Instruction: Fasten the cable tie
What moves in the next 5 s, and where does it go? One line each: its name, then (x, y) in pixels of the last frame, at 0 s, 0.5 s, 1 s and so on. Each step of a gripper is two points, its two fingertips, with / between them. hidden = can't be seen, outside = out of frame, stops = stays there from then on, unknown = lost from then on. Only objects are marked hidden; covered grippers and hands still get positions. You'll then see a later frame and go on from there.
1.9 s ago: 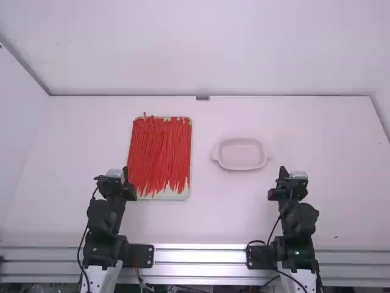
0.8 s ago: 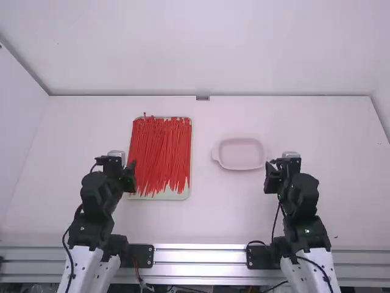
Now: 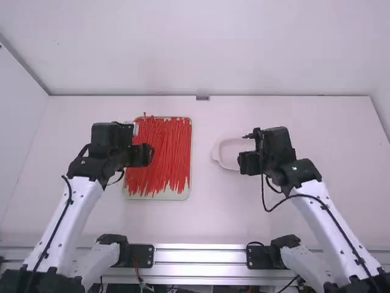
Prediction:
robot's left gripper: (135, 151)/(154, 151) (138, 142)/(161, 141) (137, 126)/(161, 126) (144, 115)/(167, 114) (169, 116)/(178, 116) (175, 123)/(182, 124) (176, 125)/(181, 126) stops
robot's right gripper: (239, 159)/(259, 155) (233, 159)/(258, 155) (222, 158)/(246, 152) (222, 162)/(246, 156) (229, 161)/(255, 156) (232, 164)/(258, 159) (230, 166)/(255, 161) (230, 166)/(255, 161) (230, 166)/(256, 161) (231, 164)/(257, 160) (232, 164)/(258, 159)

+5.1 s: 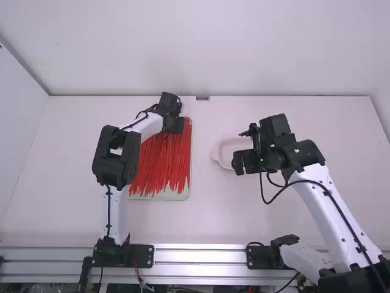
red cable tie: (175, 154) (175, 154) (175, 154) (176, 153) (177, 144) (171, 128) (166, 136) (162, 131) (156, 131) (149, 133) (146, 147)
robot's left gripper: (178, 127)/(182, 127) (178, 128)/(182, 128) (178, 130)/(182, 130) (179, 128)/(181, 128) (178, 110)/(178, 110) (177, 86)/(177, 86) (171, 97)/(172, 97) (168, 85)/(169, 85) (161, 87)/(162, 87) (153, 76)/(154, 76) (142, 96)/(143, 96)
robot's right gripper: (232, 164)/(258, 159) (232, 164)/(258, 159) (231, 164)/(257, 159) (232, 163)/(258, 159) (230, 164)/(256, 159) (230, 163)/(255, 158) (230, 163)/(255, 158) (230, 162)/(255, 157) (224, 159)/(248, 151) (220, 157)/(245, 148) (218, 156)/(242, 147)

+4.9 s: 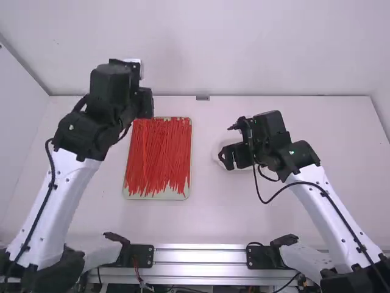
red cable tie: (145, 144) (150, 157) (167, 154) (185, 151) (199, 148) (202, 146) (205, 144) (225, 129) (225, 125) (219, 124) (213, 122)
robot's left gripper: (144, 91)/(145, 91) (145, 112)/(146, 112) (168, 115)/(169, 115) (184, 106)/(184, 106) (193, 105)/(194, 105) (193, 103)/(194, 103) (187, 100)/(199, 102) (177, 88)/(194, 101) (181, 83)/(185, 108) (211, 85)/(206, 108) (213, 89)/(209, 109)
robot's right gripper: (219, 156)/(243, 147) (207, 157)/(229, 146) (196, 152)/(216, 138) (192, 141)/(211, 128) (196, 137)/(202, 132) (197, 135)/(197, 135) (200, 134)/(200, 134) (221, 123)/(221, 123) (229, 114)/(229, 114) (217, 117)/(217, 117) (211, 117)/(211, 117)

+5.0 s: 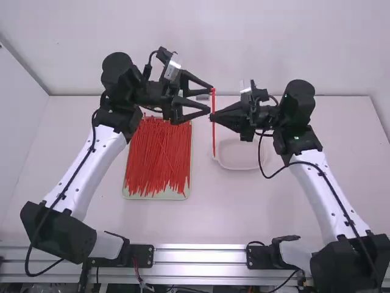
red cable tie: (213, 122) (212, 120) (211, 118) (202, 112) (201, 118) (202, 125) (203, 127) (203, 128) (199, 128) stops
robot's left gripper: (213, 89)/(209, 109) (213, 89)/(213, 95) (215, 91)/(215, 91) (203, 82)/(203, 82) (197, 82)/(197, 82) (200, 87)/(200, 87) (200, 88)/(200, 88) (200, 92)/(200, 92) (197, 92)/(197, 92) (193, 90)/(193, 90) (193, 91)/(193, 91)
robot's right gripper: (211, 117)/(211, 117) (209, 118)/(209, 118) (209, 116)/(209, 116) (212, 132)/(214, 105) (207, 149)/(208, 117) (208, 150)/(206, 116) (209, 153)/(206, 123) (203, 156)/(200, 136) (200, 152)/(200, 147) stops

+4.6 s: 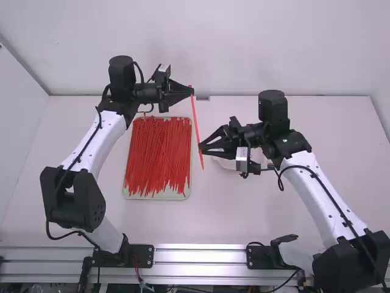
red cable tie: (196, 127) (197, 127) (198, 126) (198, 125) (198, 118) (198, 113) (196, 109) (195, 106) (194, 104) stops
robot's left gripper: (193, 91)/(193, 91) (193, 91)/(193, 91) (196, 93)/(196, 93) (196, 93)/(196, 93) (196, 92)/(196, 92) (196, 90)/(196, 90) (196, 83)/(196, 83) (196, 85)/(196, 85) (197, 90)/(197, 90) (195, 87)/(195, 87) (195, 85)/(195, 85)
robot's right gripper: (200, 152)/(200, 148) (200, 152)/(199, 149) (199, 150)/(199, 148) (199, 149)/(199, 149) (201, 142)/(201, 142) (198, 128)/(198, 128) (202, 106)/(202, 106) (193, 113)/(193, 113) (192, 110)/(192, 110) (193, 108)/(193, 108) (193, 107)/(193, 107)

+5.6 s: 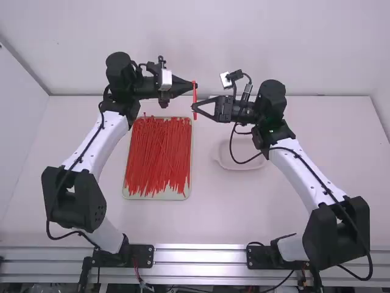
red cable tie: (195, 101) (195, 102) (197, 103) (199, 103) (201, 103) (201, 107) (204, 111) (206, 113) (207, 115) (208, 121) (208, 126)
robot's left gripper: (197, 86)/(197, 86) (197, 90)/(197, 90) (200, 96)/(200, 96) (204, 98)/(204, 98) (204, 98)/(204, 98) (203, 101)/(203, 101) (209, 105)/(209, 105) (212, 107)/(212, 107) (211, 110)/(211, 110) (209, 124)/(209, 124) (205, 151)/(205, 151)
robot's right gripper: (193, 107)/(193, 107) (194, 105)/(194, 105) (195, 103)/(195, 103) (199, 99)/(199, 99) (200, 98)/(200, 98) (210, 94)/(211, 95) (206, 96)/(207, 96) (206, 96)/(206, 96) (206, 97)/(206, 97) (209, 97)/(209, 97) (213, 97)/(213, 97)

